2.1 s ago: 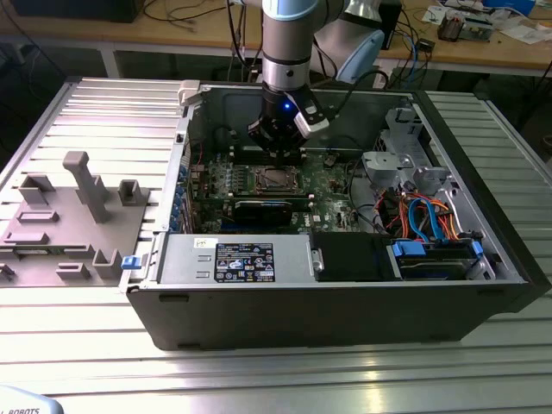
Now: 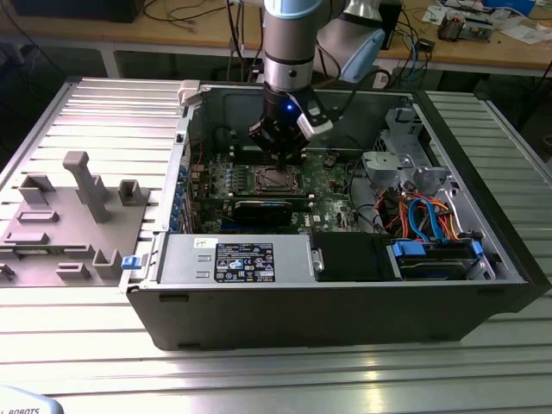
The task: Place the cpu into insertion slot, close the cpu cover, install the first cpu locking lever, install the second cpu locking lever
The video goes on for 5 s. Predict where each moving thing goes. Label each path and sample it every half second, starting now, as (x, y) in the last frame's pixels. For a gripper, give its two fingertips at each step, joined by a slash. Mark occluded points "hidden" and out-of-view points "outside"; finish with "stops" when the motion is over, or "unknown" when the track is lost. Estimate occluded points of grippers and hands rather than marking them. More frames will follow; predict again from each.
gripper: (280, 167)/(280, 167) (281, 173)/(281, 173) (281, 177)/(281, 177) (281, 175)/(281, 175) (282, 172)/(282, 172) (282, 168)/(282, 168) (283, 162)/(283, 162) (284, 154)/(284, 154) (284, 158)/(284, 158) (285, 161)/(284, 161) (284, 163)/(284, 163)

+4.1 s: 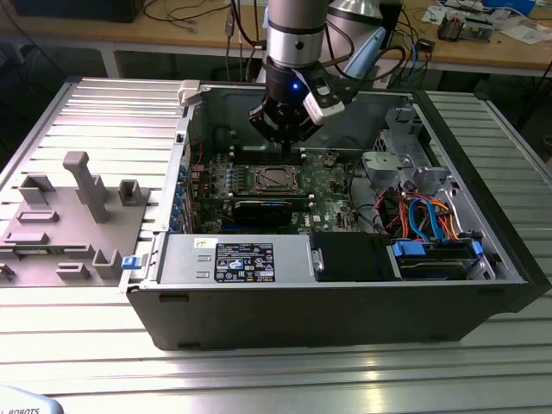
gripper: (284, 158)/(284, 158) (285, 161)/(284, 161) (284, 163)/(284, 163) (282, 160)/(281, 160) (279, 158)/(279, 158) (278, 164)/(277, 164) (277, 168)/(277, 168) (276, 170)/(276, 170) (276, 172)/(276, 172) (275, 174)/(275, 174) (273, 176)/(272, 176)

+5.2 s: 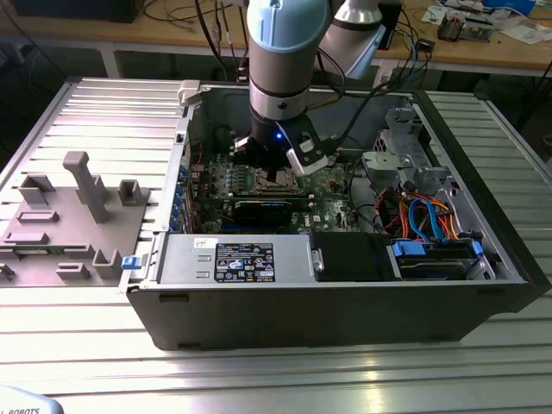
gripper: (272, 177)/(272, 177) (270, 179)/(269, 179) (267, 180)/(266, 180) (265, 184)/(265, 184) (263, 186)/(263, 186) (257, 187)/(257, 187) (254, 189)/(253, 189) stops

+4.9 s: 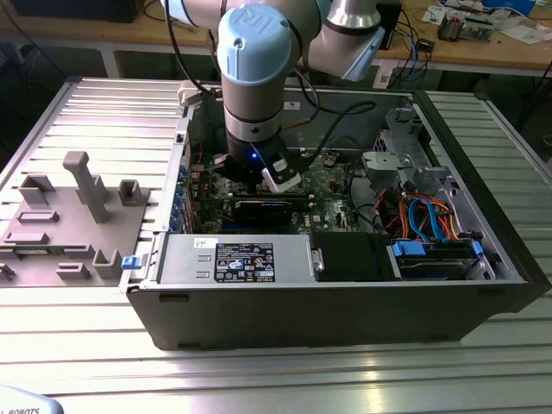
gripper: (252, 188)/(252, 188) (252, 189)/(252, 189) (252, 190)/(252, 190) (252, 187)/(252, 187) (261, 187)/(260, 187) (271, 186)/(271, 186) (274, 186)/(274, 186) (274, 186)/(274, 186) (275, 182)/(274, 182) (275, 179)/(275, 179) (275, 176)/(275, 176)

